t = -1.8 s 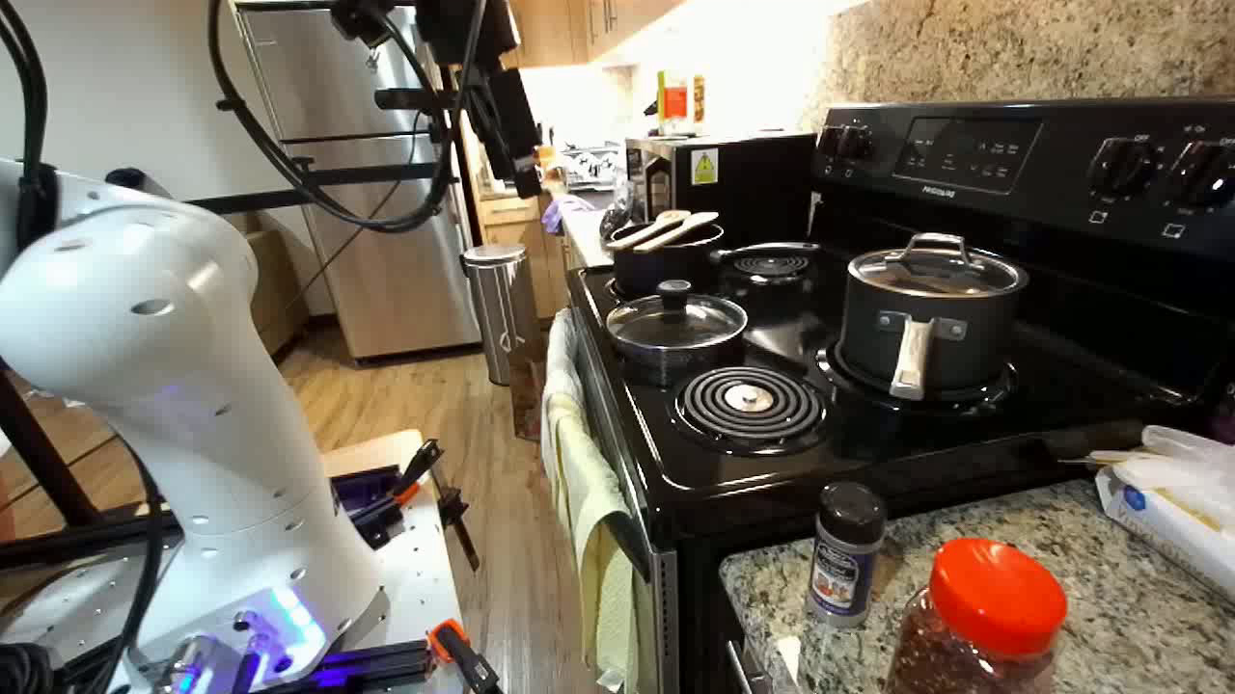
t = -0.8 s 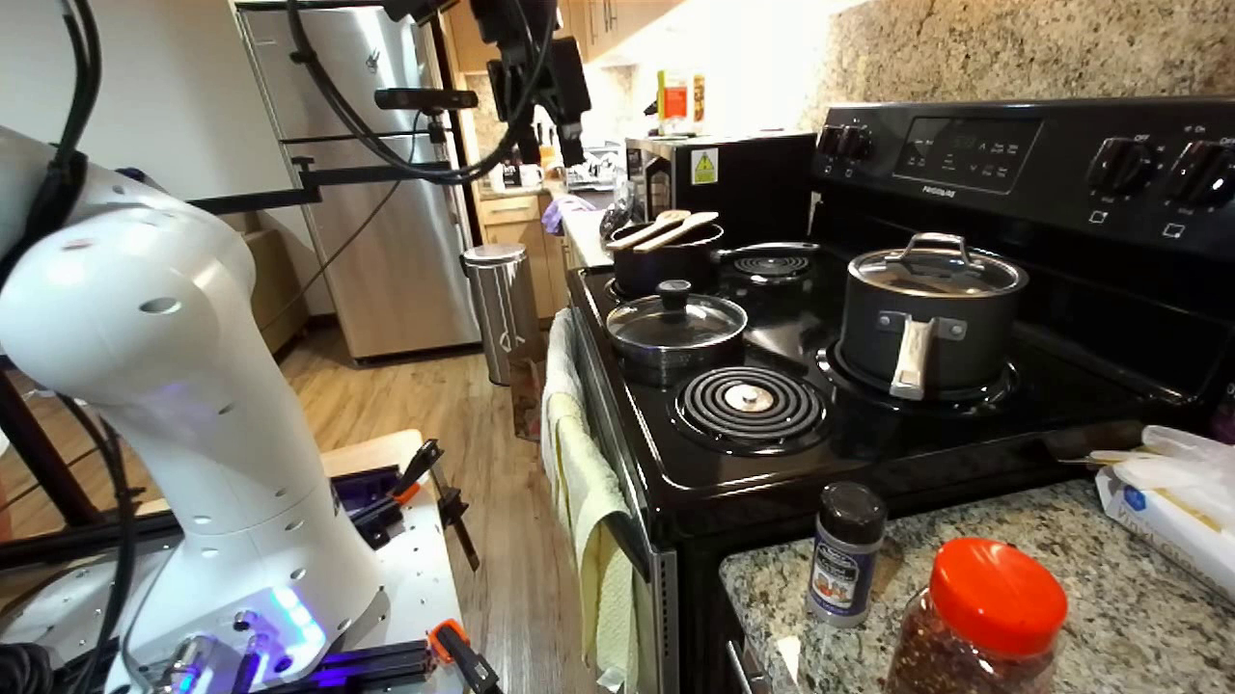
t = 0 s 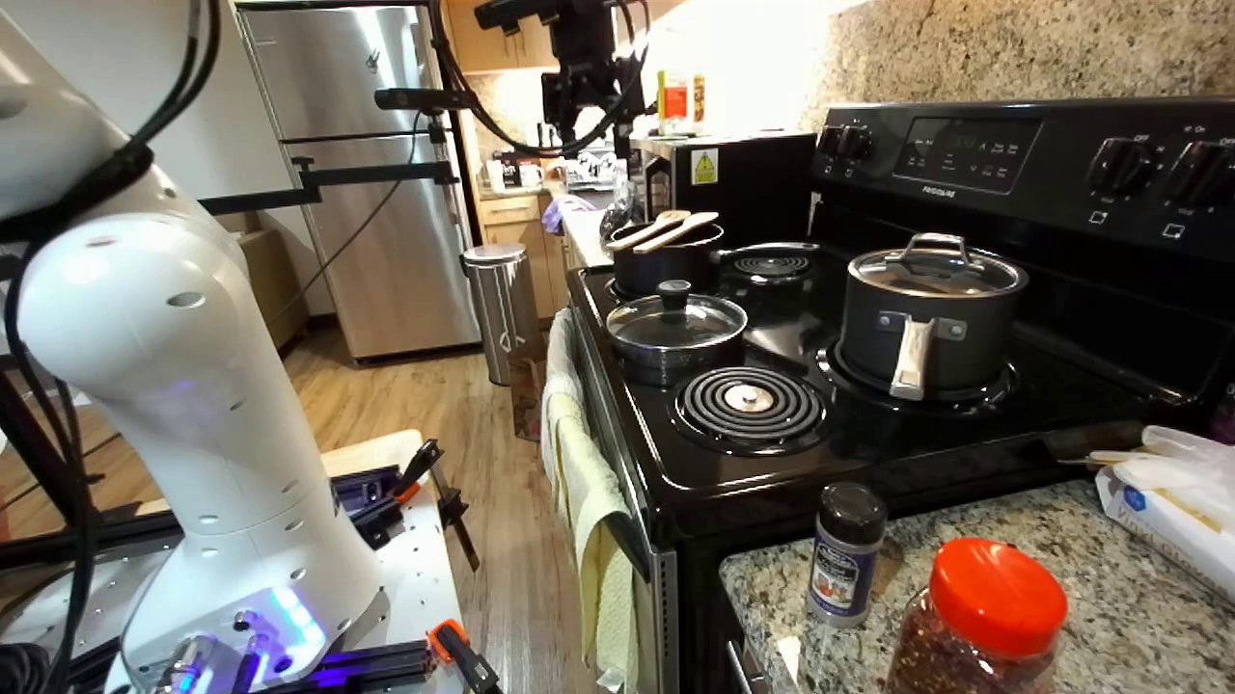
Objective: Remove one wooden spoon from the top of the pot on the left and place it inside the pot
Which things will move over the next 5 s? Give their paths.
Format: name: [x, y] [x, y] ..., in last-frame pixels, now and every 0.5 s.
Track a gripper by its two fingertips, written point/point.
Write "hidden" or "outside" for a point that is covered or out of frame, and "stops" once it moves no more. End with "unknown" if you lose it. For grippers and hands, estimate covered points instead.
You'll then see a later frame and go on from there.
wooden spoon: [677, 229] [677, 229] [677, 229] [677, 229] [677, 229] [677, 229] [677, 229] [677, 229] [673, 229] [676, 223] [681, 205]
gripper: [621, 159]/[574, 161] [636, 196]/[588, 198] [642, 203]/[593, 205] [648, 208]/[600, 209] [673, 215]/[626, 215] [689, 224]/[642, 223] [690, 231]/[645, 229] [686, 231]/[663, 230] [683, 230]/[671, 229] [686, 223]/[674, 222] [692, 197]/[680, 198]

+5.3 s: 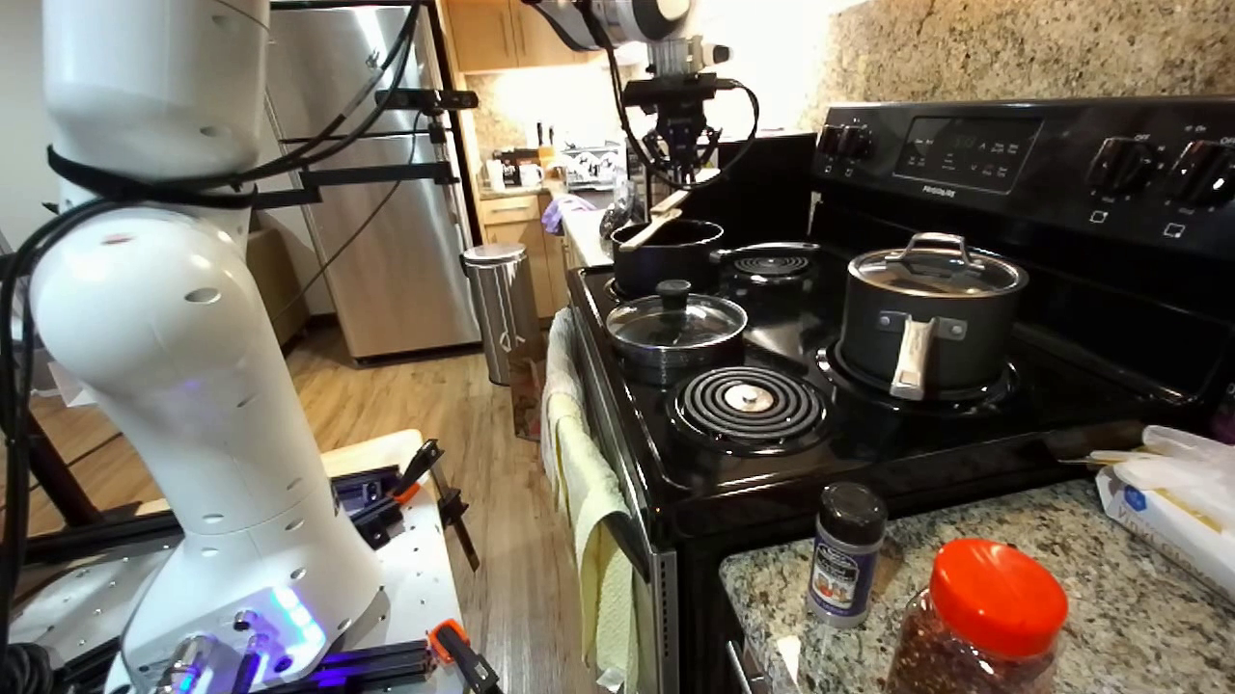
wooden spoon: [683, 193] [679, 192] [676, 191] [650, 214] [642, 232] [646, 233] [650, 234] [649, 238] [650, 243] stops
gripper: [692, 189]/[681, 190] [706, 191]/[694, 192] [692, 188]/[679, 190] [660, 216]/[647, 217] [648, 236]/[636, 236] [653, 231]/[641, 231] [654, 232]/[643, 232] [654, 238]/[642, 238] [663, 235]/[640, 234] [691, 214]/[647, 215] [715, 175]/[672, 176]

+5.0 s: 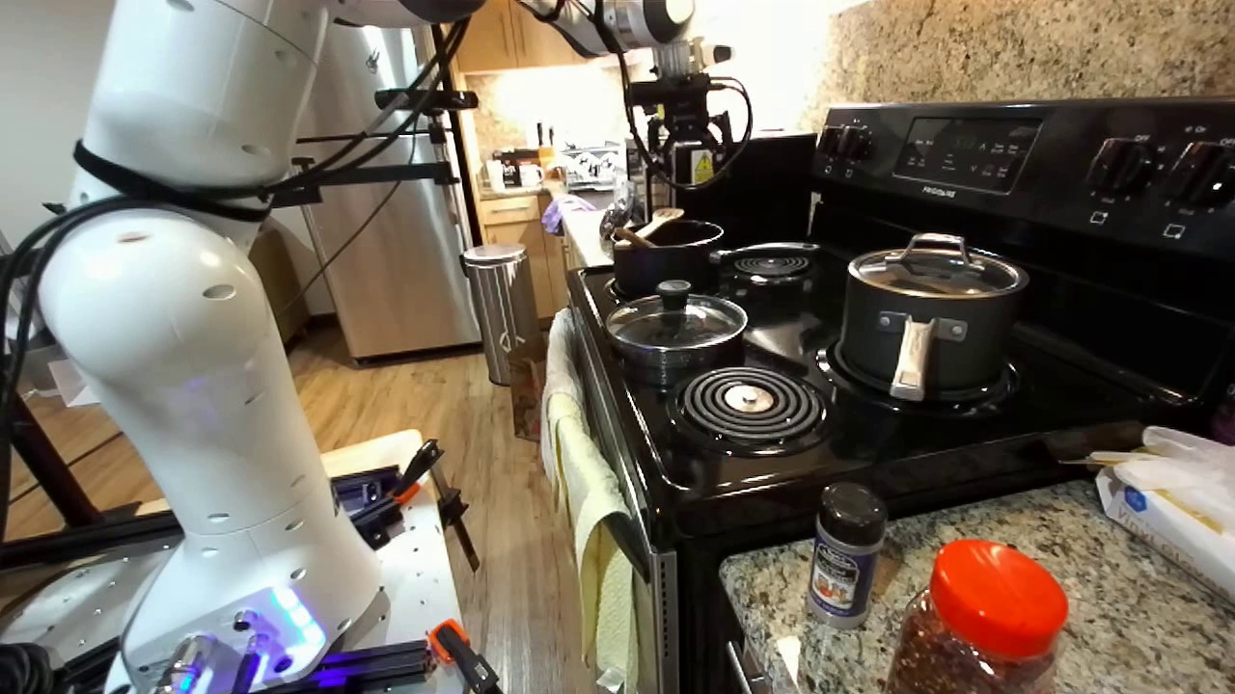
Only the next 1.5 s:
gripper: [715, 175]/[672, 176] [731, 150]/[686, 153] [731, 140]/[686, 143] [728, 138]/[685, 138]

